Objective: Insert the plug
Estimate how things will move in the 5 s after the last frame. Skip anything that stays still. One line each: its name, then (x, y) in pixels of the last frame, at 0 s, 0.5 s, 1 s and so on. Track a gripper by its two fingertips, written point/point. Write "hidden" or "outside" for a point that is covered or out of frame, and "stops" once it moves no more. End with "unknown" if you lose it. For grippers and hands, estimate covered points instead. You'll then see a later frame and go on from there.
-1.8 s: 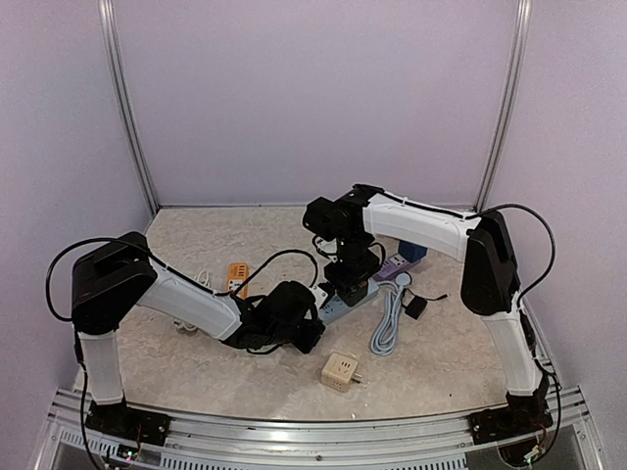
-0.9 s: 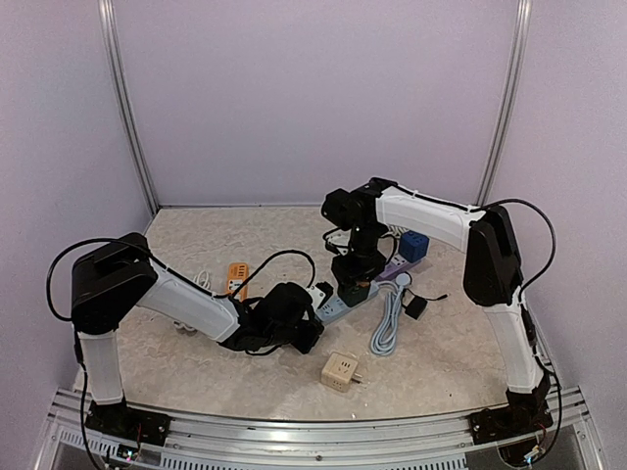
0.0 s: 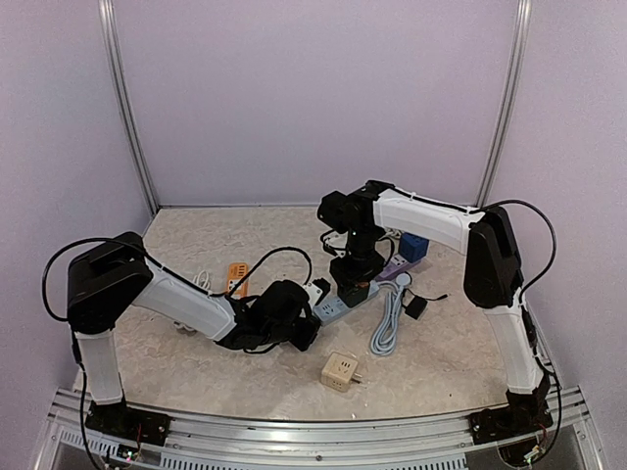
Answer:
robot's left gripper: (315, 321)/(317, 323) (319, 303)/(334, 317) (327, 304)/(342, 316) (321, 303)/(336, 314) (315, 312)/(330, 326) (318, 319)/(332, 334) (324, 319)/(335, 331) stops
robot's right gripper: (345, 301)/(363, 290) (345, 301)/(362, 290) (345, 302)/(363, 290) (345, 301)/(362, 290) (345, 300)/(362, 289) (346, 302)/(362, 290) (346, 304)/(362, 292) (346, 302)/(362, 289) (338, 308)/(364, 288) (339, 298)/(367, 278) (347, 298)/(371, 280)

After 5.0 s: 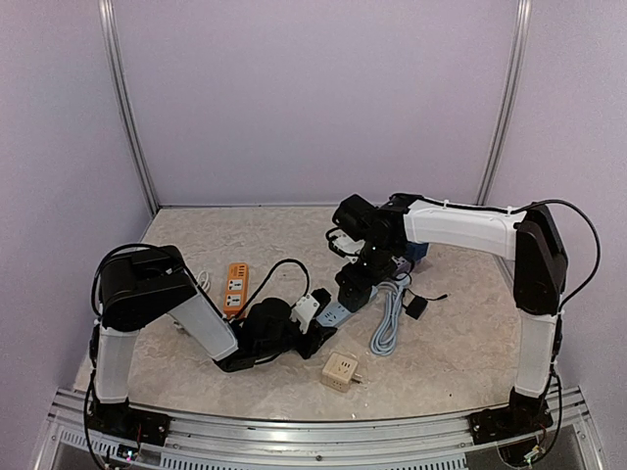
light blue power strip: (348, 304) (348, 304) (347, 304) (347, 304) (347, 305) (317, 287) (306, 261) (335, 240) (343, 239) stops
dark green cube adapter: (354, 294) (354, 294) (353, 294) (352, 294) (351, 292) (322, 274) (309, 249) (341, 232) (348, 228) stops
small black charger: (415, 307) (415, 307) (415, 307) (415, 307) (415, 307) (406, 300) (392, 297) (362, 288) stops
robot's left gripper: (324, 320)/(335, 331) (324, 319)/(335, 330) (323, 319)/(334, 330) (323, 319)/(333, 329) (305, 297)/(334, 320) (282, 283)/(317, 304) (276, 285)/(312, 305) (272, 282)/(309, 302) (271, 286)/(307, 307) stops
robot's right gripper: (347, 298)/(371, 280) (347, 295)/(362, 283) (346, 300)/(361, 287) (345, 298)/(360, 286) (342, 295)/(358, 283) (315, 271)/(331, 261) (304, 245)/(320, 236) (336, 227)/(355, 220) (349, 246)/(376, 232) (369, 268)/(391, 253) (366, 282)/(384, 269)

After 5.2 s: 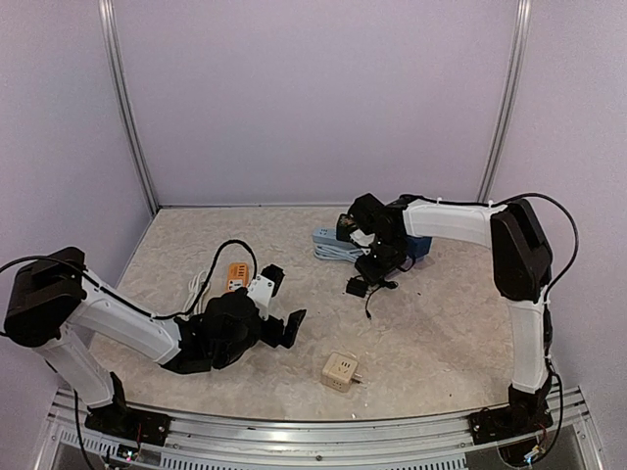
robot's left gripper: (268, 293)/(305, 312) (269, 294)/(305, 313) (269, 293)/(305, 312) (269, 293)/(306, 312) (269, 293)/(306, 312) (269, 294)/(305, 312) (264, 295)/(301, 311) (237, 285)/(276, 294) (195, 278)/(234, 273) (207, 300)/(242, 296) (220, 303)/(244, 301)
robot's right gripper: (368, 281)/(386, 269) (371, 276)/(384, 268) (370, 274)/(384, 265) (373, 276)/(385, 268) (374, 275)/(383, 269) (369, 263)/(378, 258) (356, 240)/(365, 236) (364, 255)/(384, 246) (371, 217)/(406, 200) (388, 241)/(424, 225) (388, 252)/(423, 235)

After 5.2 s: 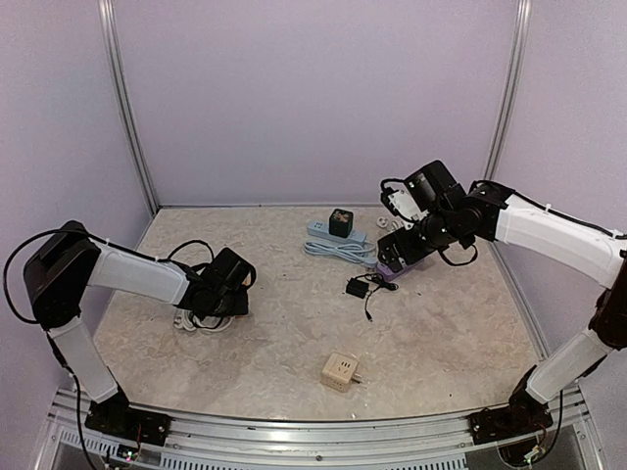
beige cube adapter: (340, 372) (340, 372) (340, 372) (340, 372) (340, 372) (340, 372) (338, 372) (333, 324) (328, 272) (324, 279) (320, 287)
orange power strip: (239, 290) (278, 288) (306, 305) (306, 311) stops
robot's left gripper: (225, 302)/(243, 301) (261, 300)/(277, 306) (290, 313)/(304, 328) (261, 310)/(289, 334) (228, 290)/(264, 309) (218, 287)/(255, 303) (216, 288)/(254, 303) (216, 287)/(253, 300) (245, 272)/(269, 294) (289, 290)/(298, 324) (303, 297)/(307, 330)
robot's right gripper: (380, 258)/(414, 239) (368, 273)/(401, 251) (369, 274)/(401, 252) (353, 316)/(378, 285) (338, 373)/(356, 333) (339, 391)/(354, 357) (337, 388)/(347, 366) (323, 351)/(337, 332) (323, 277)/(335, 265) (319, 292)/(327, 279) (316, 304)/(317, 287)

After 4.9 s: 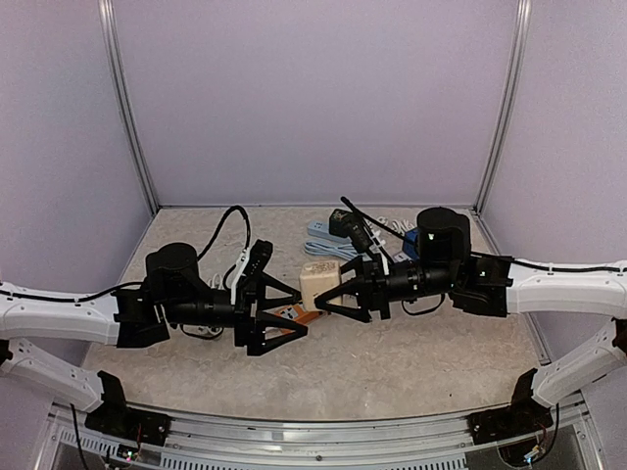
beige cube adapter: (320, 285) (319, 293) (318, 298) (319, 301) (312, 312) (308, 329) (312, 341) (315, 345) (315, 346) (315, 341) (315, 333)
robot's left gripper: (301, 297)/(306, 330) (308, 299)/(309, 328) (313, 304)/(312, 327) (313, 306)/(312, 326) (303, 319)/(303, 338) (294, 333)/(294, 352) (301, 345)/(301, 363) (302, 348)/(302, 366) (302, 348)/(302, 366) (302, 342)/(301, 361) (301, 333)/(301, 353)
robot's right gripper: (317, 302)/(320, 286) (317, 318)/(315, 297) (317, 319)/(315, 298) (317, 320)/(315, 298) (317, 322)/(317, 294) (328, 339)/(329, 307) (321, 354)/(321, 321) (315, 355)/(314, 324) (312, 356)/(310, 328) (318, 357)/(315, 331) (317, 353)/(315, 331)

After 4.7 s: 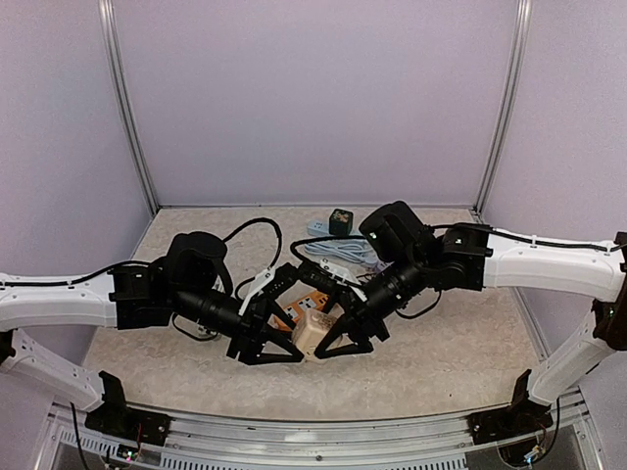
beige cube adapter: (315, 335) (315, 332) (319, 341) (320, 344) (320, 344) (321, 345) (322, 347) (323, 340) (325, 333) (330, 310) (338, 285)
robot's left gripper: (302, 336)/(301, 356) (302, 332)/(301, 352) (306, 340)/(303, 362) (306, 341)/(303, 363) (306, 341)/(303, 362) (307, 343)/(305, 364) (308, 343)/(306, 364) (307, 344)/(306, 364) (304, 340)/(303, 360) (253, 277)/(278, 301) (245, 289)/(276, 304)
robot's right gripper: (317, 355)/(315, 331) (319, 353)/(315, 329) (322, 351)/(316, 326) (320, 352)/(313, 329) (320, 356)/(313, 335) (320, 358)/(312, 337) (321, 359)/(312, 339) (320, 356)/(313, 338) (318, 353)/(312, 334) (327, 314)/(330, 296) (325, 284)/(337, 272)

